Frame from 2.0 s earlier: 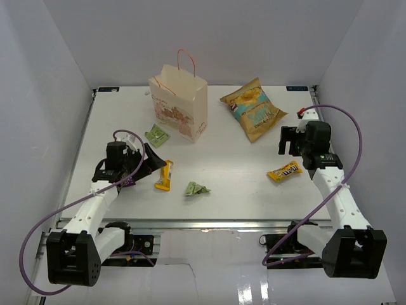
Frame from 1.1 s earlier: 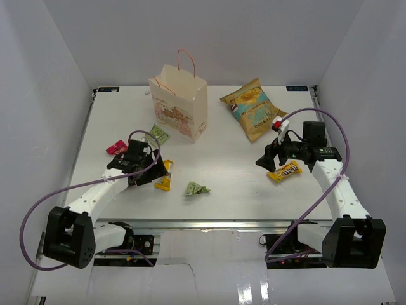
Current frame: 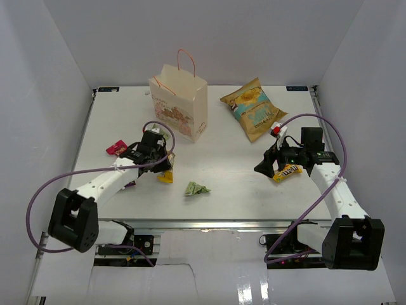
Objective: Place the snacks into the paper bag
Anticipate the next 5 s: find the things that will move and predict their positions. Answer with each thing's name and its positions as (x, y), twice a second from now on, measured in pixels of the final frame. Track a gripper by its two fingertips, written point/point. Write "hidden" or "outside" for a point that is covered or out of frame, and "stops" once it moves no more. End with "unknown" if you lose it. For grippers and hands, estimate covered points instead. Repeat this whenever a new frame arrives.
yellow snack bar: (167, 168) (180, 95) (184, 61) hidden hidden hidden hidden hidden hidden hidden hidden
yellow M&M's packet: (284, 172) (284, 172) (284, 172) (284, 172) (284, 172) (284, 172) (283, 172) (265, 146) (209, 84) hidden hidden
robot's left gripper: (167, 167)/(170, 166) (181, 94)/(184, 92) (182, 60)/(186, 58) (178, 58)/(191, 51) (153, 113)/(168, 110) (150, 173)/(162, 166) (150, 174)/(161, 165) (151, 174)/(162, 165) (152, 174)/(162, 165) (152, 176)/(161, 167) (152, 183)/(160, 172)
robot's right gripper: (254, 168)/(263, 155) (253, 166)/(262, 153) (253, 165)/(262, 151) (252, 169)/(258, 153) (276, 182)/(273, 162) (291, 180)/(285, 161) (285, 176)/(284, 170) (264, 149)/(264, 147) (207, 83)/(207, 83) (180, 77)/(184, 72) (209, 97)/(215, 87)

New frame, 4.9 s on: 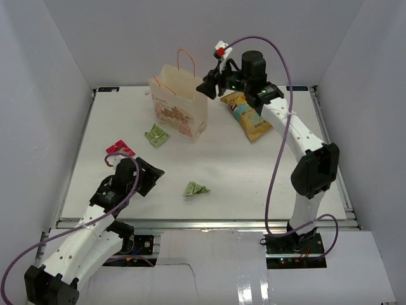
purple candy packet: hidden (121, 183) (121, 183) (121, 181) (123, 168) (128, 119) (145, 70) (161, 69) (172, 74) hidden hidden
robot's left gripper: (154, 182)/(162, 171) (132, 183)/(135, 169) (120, 187)/(120, 174) (118, 190)/(118, 181) (121, 173)/(121, 170) (122, 119)/(122, 116) (138, 67)/(139, 65) (163, 62)/(164, 60) (167, 72)/(171, 60) (142, 66)/(150, 53) (116, 139)/(126, 126)
robot's right gripper: (197, 88)/(203, 79) (233, 168)/(237, 157) (236, 169)/(239, 157) (236, 169)/(240, 157) (237, 168)/(241, 156) (237, 168)/(241, 156) (237, 168)/(241, 157) (237, 168)/(241, 157) (230, 172)/(231, 160) (210, 194)/(204, 177) (202, 196)/(198, 184)

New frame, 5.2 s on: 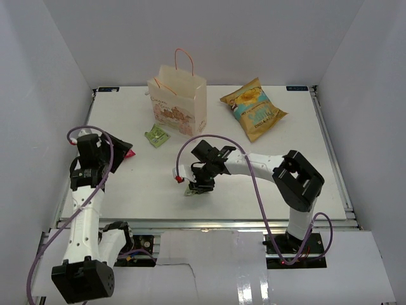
crumpled green packet: (196, 189) (198, 165) (179, 71) hidden hidden hidden hidden hidden hidden hidden hidden
flat green packet: (157, 136) (157, 136) (157, 136) (157, 136) (157, 136) (158, 135) (157, 140) (153, 127) (149, 70) (159, 46) (168, 60)
robot's left gripper: (122, 157)/(130, 144) (132, 175)/(139, 161) (144, 174)/(150, 162) (143, 162)/(149, 151) (144, 141)/(151, 131) (150, 138)/(156, 133) (150, 138)/(151, 137) (144, 139)/(145, 138) (136, 85)/(138, 84) (155, 49)/(156, 48) (163, 68)/(164, 67)
robot's right gripper: (199, 193)/(197, 186) (200, 172)/(200, 171) (183, 71)/(183, 70) (183, 83)/(191, 75) (232, 125)/(239, 112) (243, 150)/(250, 139) stops

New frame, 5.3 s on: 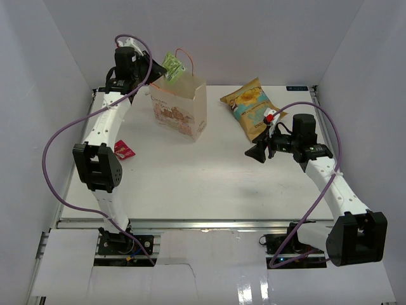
red snack packet: (121, 150) (121, 150) (121, 150) (121, 150) (123, 146) (138, 148) (174, 163) (182, 168) (189, 165) (192, 116) (192, 59)
robot's left gripper: (163, 71)/(166, 69) (154, 61)/(161, 56) (106, 146)/(113, 134) (118, 168)/(124, 157) (120, 155)/(122, 152) (130, 146)/(132, 143) (173, 171)/(174, 169) (181, 176)/(182, 174) (182, 176)/(187, 170) (174, 167)/(182, 165) (169, 173)/(179, 170)
robot's right gripper: (245, 152)/(252, 141) (245, 152)/(253, 141) (246, 152)/(253, 141) (245, 154)/(252, 144) (245, 155)/(253, 145) (232, 157)/(237, 148) (194, 165)/(201, 161) (186, 170)/(189, 169) (188, 168)/(188, 168) (203, 119)/(203, 119) (192, 67)/(192, 67)

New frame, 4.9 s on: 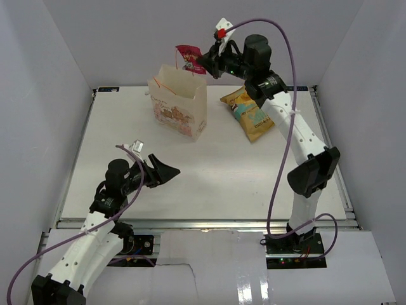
tan and teal chip bag: (253, 109) (253, 109) (253, 109) (253, 109) (253, 109) (253, 109) (253, 110) (255, 109) (250, 82) (235, 38) (198, 38)
robot's right gripper: (196, 61)/(196, 61) (191, 79)/(199, 71) (258, 82)/(275, 76) (288, 105)/(305, 112) (276, 114)/(287, 125) (273, 114)/(280, 124) (273, 116)/(274, 117) (276, 105)/(277, 105) (270, 76)/(270, 76) (263, 32)/(263, 32) (216, 40)/(216, 40)

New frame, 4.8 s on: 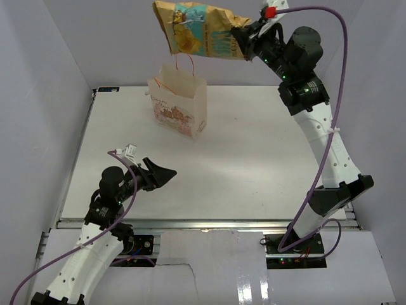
tan and teal chip bag: (203, 30) (192, 47) (184, 63) (180, 72) (182, 76) (185, 73) (185, 77) (186, 83) (184, 90) (181, 97) (181, 97)
robot's left gripper: (166, 174)/(176, 171) (163, 177)/(173, 174) (163, 178)/(173, 175) (163, 179)/(173, 176) (162, 179)/(173, 176) (162, 177)/(172, 174) (158, 170)/(170, 168) (150, 156)/(164, 154) (149, 156)/(163, 154) (150, 156)/(164, 154) (141, 150)/(157, 146)
robot's right gripper: (233, 28)/(234, 28) (217, 43)/(217, 43) (203, 53)/(203, 53) (204, 59)/(204, 59) (192, 65)/(192, 65) (193, 60)/(193, 60) (190, 65)/(190, 64) (189, 66)/(189, 65) (183, 77)/(183, 70) (178, 77)/(184, 54) (259, 105)/(277, 92)

